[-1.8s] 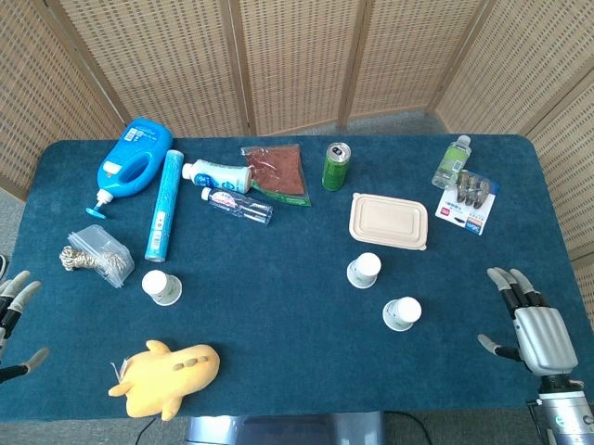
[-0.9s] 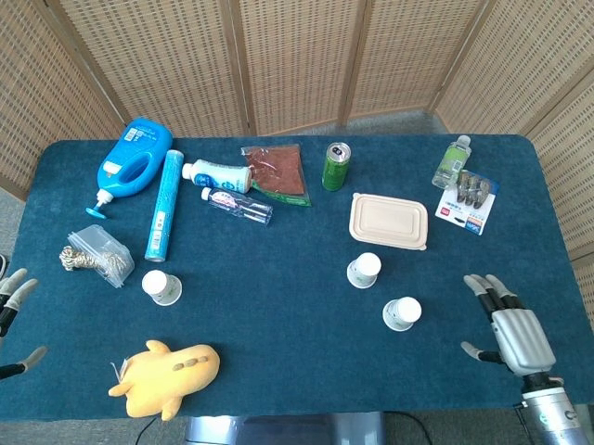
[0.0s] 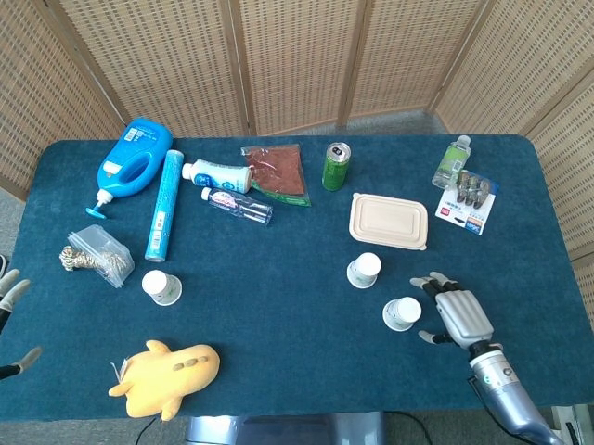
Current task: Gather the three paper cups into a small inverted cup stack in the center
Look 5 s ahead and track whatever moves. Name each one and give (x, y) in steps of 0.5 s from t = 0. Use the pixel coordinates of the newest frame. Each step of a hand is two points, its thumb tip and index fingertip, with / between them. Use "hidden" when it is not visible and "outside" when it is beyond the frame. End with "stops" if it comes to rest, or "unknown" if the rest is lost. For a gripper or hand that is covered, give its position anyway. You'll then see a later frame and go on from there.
white paper cup: (402, 313) (402, 313) (394, 315) (355, 311) (314, 311) (309, 303) (304, 298) (290, 301) (284, 301) stops
right robot hand: (420, 333)/(411, 281) (410, 326)/(405, 293) (405, 327)/(398, 296) (366, 324)/(357, 290) (324, 323)/(309, 289) (319, 316)/(303, 282) (312, 311)/(297, 277) (298, 313)/(283, 278) (292, 315)/(273, 272) (317, 305)/(295, 257) (355, 292)/(336, 245)

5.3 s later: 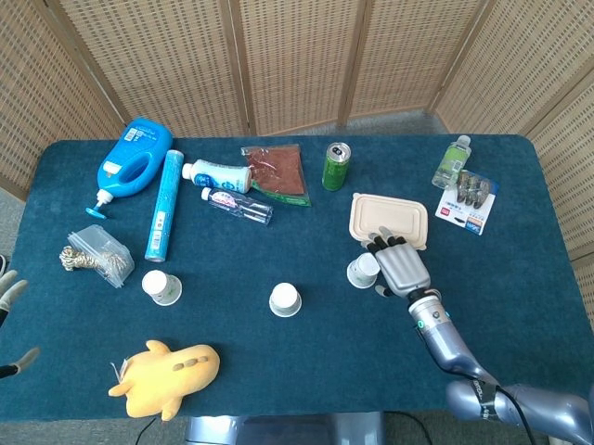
white paper cup: (364, 270) (361, 271) (349, 270) (327, 268) (310, 267) (295, 269) (288, 271) (291, 270) stops
right robot hand: (376, 287)/(362, 243) (370, 285)/(360, 251) (358, 282)/(347, 250) (337, 281)/(323, 248) (319, 280)/(302, 248) (303, 283)/(283, 251) (295, 286)/(273, 254) (296, 285)/(275, 253) (296, 287)/(272, 252) (299, 288)/(269, 241) (317, 287)/(284, 236)

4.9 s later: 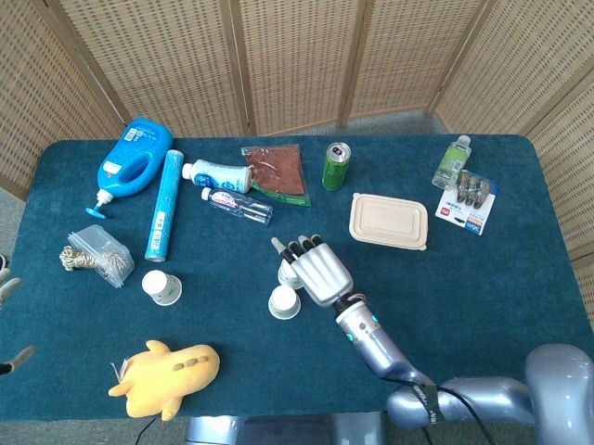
white paper cup: (162, 287) (162, 287) (162, 287) (162, 287) (162, 287) (162, 287) (162, 287) (162, 287) (163, 287) (170, 282) (198, 278)
left robot hand: (32, 348)/(19, 279) (32, 348)/(19, 279) (32, 347)/(18, 279) (36, 345)/(22, 276) (58, 338)/(53, 271) (109, 322)/(122, 257) (147, 305)/(163, 248) (161, 298)/(176, 244) (161, 298)/(171, 260) (166, 293)/(175, 254) (188, 290)/(204, 252)
right robot hand: (308, 288)/(273, 239) (351, 281)/(329, 225) (411, 273)/(406, 212) (464, 285)/(475, 223) (482, 306)/(501, 244) (487, 313)/(509, 250) (487, 313)/(511, 249) (489, 311)/(515, 248) stops

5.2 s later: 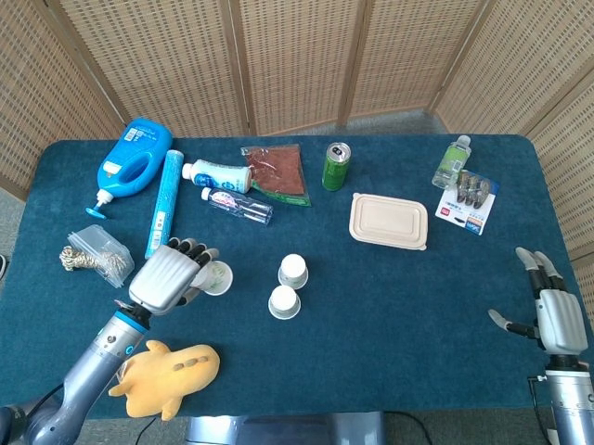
white paper cup: (211, 277) (245, 273) (272, 274) (286, 276) stops
left robot hand: (199, 288)/(218, 252) (231, 286)/(253, 250) (259, 287)/(281, 250) (274, 289)/(296, 250) (278, 291)/(299, 251) (281, 292)/(303, 251) (282, 295)/(306, 248) (270, 287)/(298, 235) (223, 277)/(254, 220) (146, 287)/(166, 227) (72, 319)/(72, 256)
right robot hand: (489, 311)/(517, 248) (489, 311)/(516, 248) (491, 310)/(519, 247) (492, 310)/(520, 247) (492, 310)/(521, 247) (490, 311)/(518, 248) (490, 311)/(518, 248) (490, 311)/(518, 248) (486, 312)/(511, 250) (481, 314)/(504, 251) (479, 317)/(502, 253)

